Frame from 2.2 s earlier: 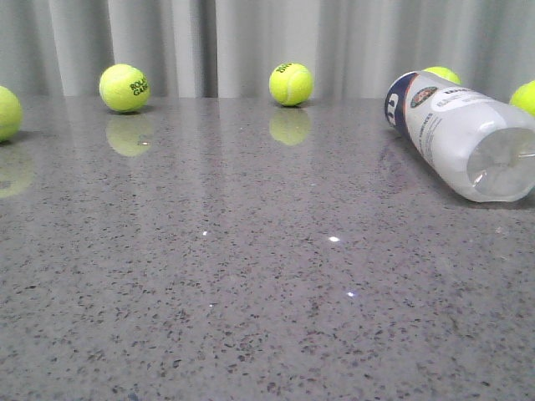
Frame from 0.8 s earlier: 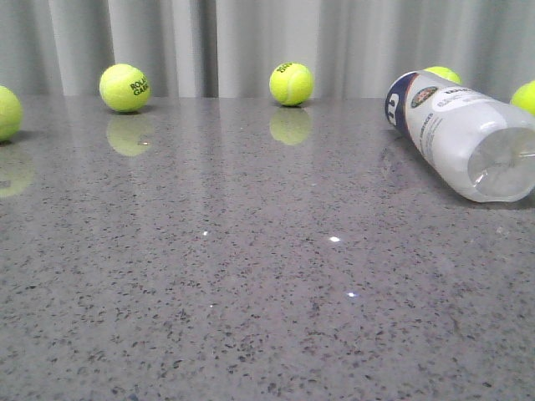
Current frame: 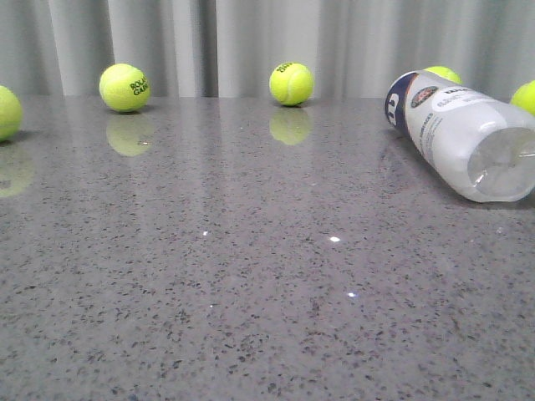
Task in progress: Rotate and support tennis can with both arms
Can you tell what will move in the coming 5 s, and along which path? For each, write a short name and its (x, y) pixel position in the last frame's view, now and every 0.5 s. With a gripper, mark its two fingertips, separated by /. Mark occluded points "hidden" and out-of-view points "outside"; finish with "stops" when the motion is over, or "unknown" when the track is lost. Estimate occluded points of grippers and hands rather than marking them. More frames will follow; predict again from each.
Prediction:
white and blue tennis can: (457, 134) (457, 134) (453, 111) (424, 78) (319, 59) (295, 137) (286, 139) (284, 137) stops
robot's right gripper: outside (450, 27)/(519, 38) (427, 105)/(485, 113) (386, 33)/(429, 31) (302, 72)/(299, 37) (291, 138)/(275, 103) (290, 142)/(271, 100) (290, 142)/(271, 100) (289, 133)/(271, 91) (284, 106)/(276, 66) (326, 7)/outside

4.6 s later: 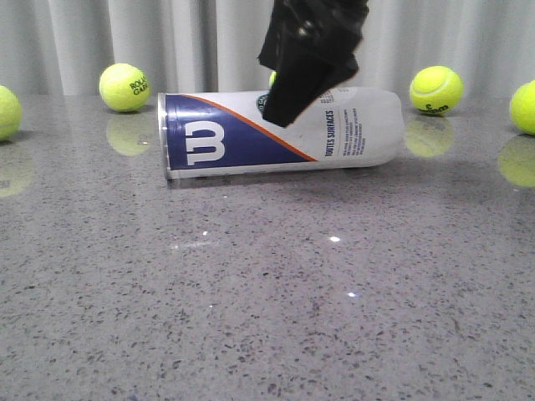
robot's left gripper: outside outside outside outside outside outside outside outside outside (19, 93)/(63, 25) (110, 122)/(143, 55)
robot's right gripper: (278, 96)/(281, 61) outside outside outside outside outside stops

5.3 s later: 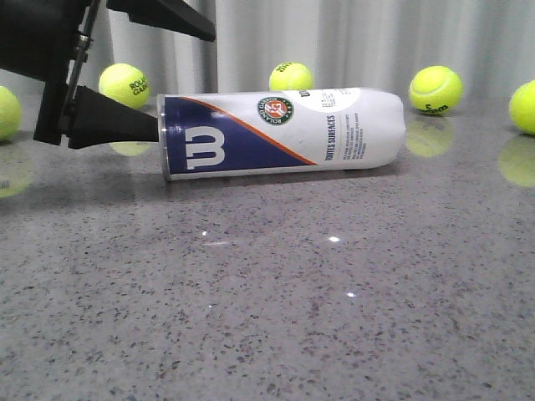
white and blue tennis can: (281, 134) (263, 105) (245, 76) (141, 52) (38, 70) (11, 79) (14, 72) (22, 69) (29, 66) (25, 65) (25, 65)
robot's left gripper: (158, 125)/(191, 59) (188, 111)/(191, 102) (187, 50)/(188, 47) outside outside outside outside outside outside outside outside

